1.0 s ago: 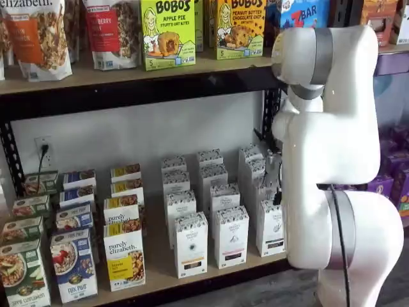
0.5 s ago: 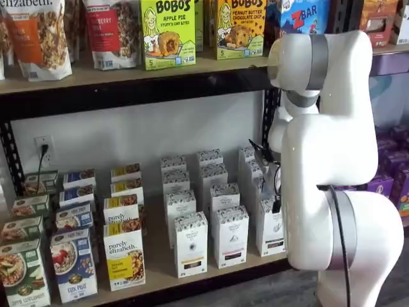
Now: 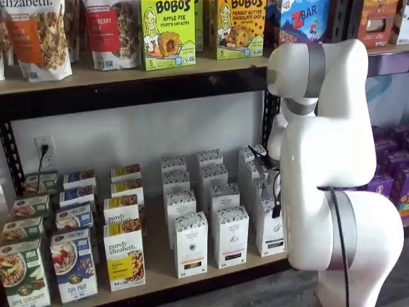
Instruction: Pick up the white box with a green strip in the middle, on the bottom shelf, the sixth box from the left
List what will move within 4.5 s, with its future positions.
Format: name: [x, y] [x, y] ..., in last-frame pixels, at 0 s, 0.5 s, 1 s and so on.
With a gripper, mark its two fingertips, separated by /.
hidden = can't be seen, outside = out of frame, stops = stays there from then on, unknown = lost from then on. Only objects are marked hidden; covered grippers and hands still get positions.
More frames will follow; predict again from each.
robot gripper: [275, 217]/[300, 212] [277, 219]/[300, 214] [277, 221]/[299, 217] [276, 222]/[299, 218] [276, 223]/[296, 219] [275, 223]/[294, 219] [275, 223]/[294, 219] [278, 225]/[296, 221] [280, 227]/[299, 223] [281, 226]/[300, 222]

